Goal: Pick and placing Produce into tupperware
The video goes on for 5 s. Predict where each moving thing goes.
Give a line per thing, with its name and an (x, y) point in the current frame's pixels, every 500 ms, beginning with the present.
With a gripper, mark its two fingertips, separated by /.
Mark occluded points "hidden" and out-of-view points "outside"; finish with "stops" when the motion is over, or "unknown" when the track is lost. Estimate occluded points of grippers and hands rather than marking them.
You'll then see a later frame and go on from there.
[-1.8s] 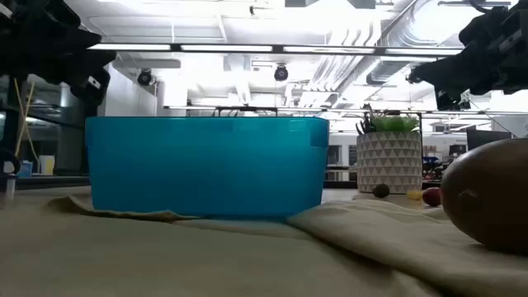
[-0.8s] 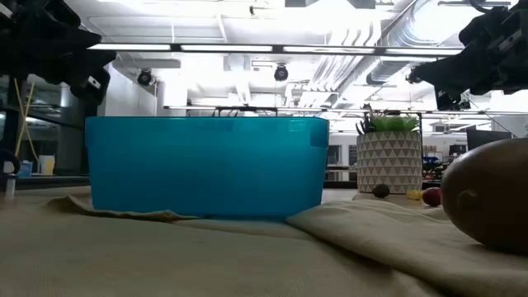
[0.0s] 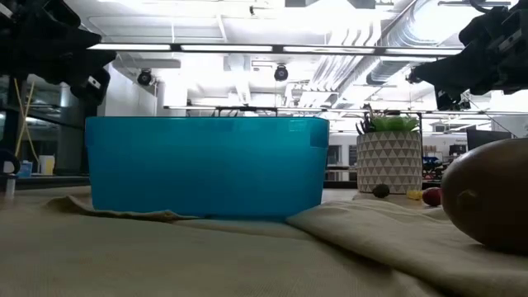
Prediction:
robot's left gripper: (113, 55)/(100, 43) (114, 55)/(100, 43) (114, 55)/(101, 43) (113, 55)/(100, 42) (113, 55)/(101, 42) (113, 55)/(100, 42) (113, 52)/(101, 37) (127, 42)/(123, 24) (132, 62)/(132, 46) (132, 69)/(132, 52) (130, 67)/(129, 50)
robot's right gripper: (413, 76)/(413, 76) (413, 76)/(413, 76) (413, 76)/(413, 76) (413, 76)/(413, 76) (413, 76)/(413, 76) (413, 76)/(413, 76) (410, 74)/(410, 74) (406, 78)/(406, 78) (407, 42)/(407, 42) (433, 30)/(433, 30) (504, 46)/(513, 53)

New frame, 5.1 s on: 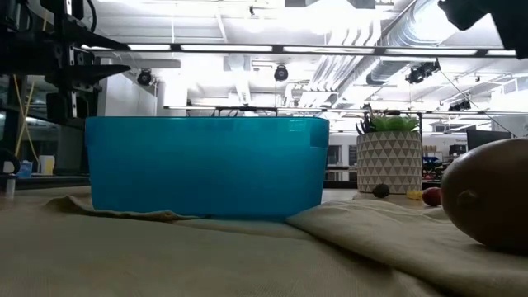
yellow toy banana: hidden hidden hidden hidden hidden hidden hidden hidden hidden (492, 106) (421, 75)
robot's right gripper: (517, 49)/outside outside outside outside outside outside outside outside outside outside (393, 68)/(405, 81)

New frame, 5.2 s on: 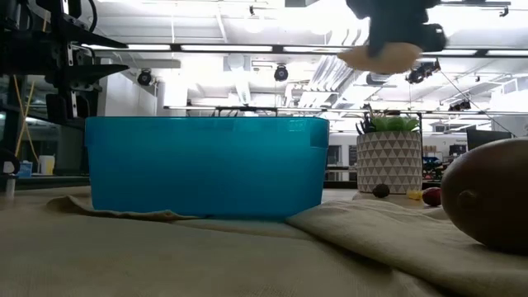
yellow toy banana: (382, 58) (316, 11) hidden (284, 9) (269, 37) (245, 54) (245, 81) (246, 105) hidden hidden hidden
robot's left gripper: (128, 66)/(127, 49) (129, 66)/(128, 49) (132, 66)/(131, 50) (130, 1)/outside outside outside (120, 7)/outside (119, 8)/outside (118, 7)/outside (116, 10)/outside (116, 11)/outside
robot's right gripper: (369, 58)/(379, 73) (301, 5)/(307, 29) outside (271, 4)/(273, 28) (263, 33)/(267, 57) (237, 54)/(243, 74) (250, 93)/(257, 109) (242, 108)/(250, 123) (238, 129)/(249, 144) (239, 130)/(251, 146) (240, 132)/(254, 147)

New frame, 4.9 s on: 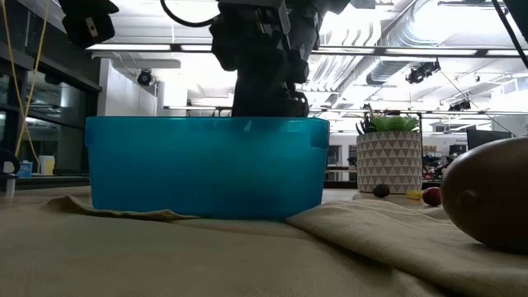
robot's left gripper: (116, 11)/outside (119, 28)/(115, 11) (126, 53)/(127, 42) (135, 58)/(139, 48) (149, 83)/(155, 76) (152, 90)/(160, 83) stops
robot's right gripper: (237, 131)/(250, 147) (256, 96)/(270, 111) (286, 104)/(303, 112) (276, 116)/(292, 122) (275, 120)/(287, 126) (275, 141)/(287, 148) (262, 140)/(273, 147) (261, 155)/(275, 160) (256, 162)/(271, 168) (257, 170)/(274, 175) (260, 182)/(277, 185)

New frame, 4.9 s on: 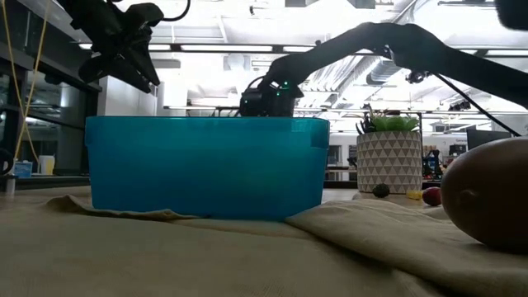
robot's left gripper: (151, 91)/(158, 85) (151, 91)/(158, 85) (151, 91)/(158, 85) (150, 90)/(157, 83) (149, 88)/(155, 80) (147, 86)/(153, 77) stops
robot's right gripper: (260, 181)/(278, 185) (262, 182)/(276, 185) (259, 169)/(273, 173) (257, 143)/(270, 149) (260, 122)/(272, 129) (278, 66)/(289, 75) outside/(303, 11) outside outside outside outside

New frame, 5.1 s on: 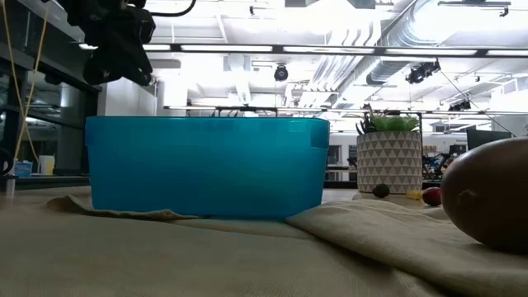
green toy corn in husk: hidden hidden hidden (278, 46) (276, 65) (270, 69) (256, 85) (250, 109) (246, 109) (207, 162) (187, 189)
robot's right gripper: outside outside outside (267, 16)/(276, 47) (262, 61)/(276, 89) (254, 58)/(269, 88) (248, 84)/(262, 107) (243, 117)/(257, 138) (236, 108)/(250, 133) (232, 107)/(251, 136) (249, 67)/(265, 97)

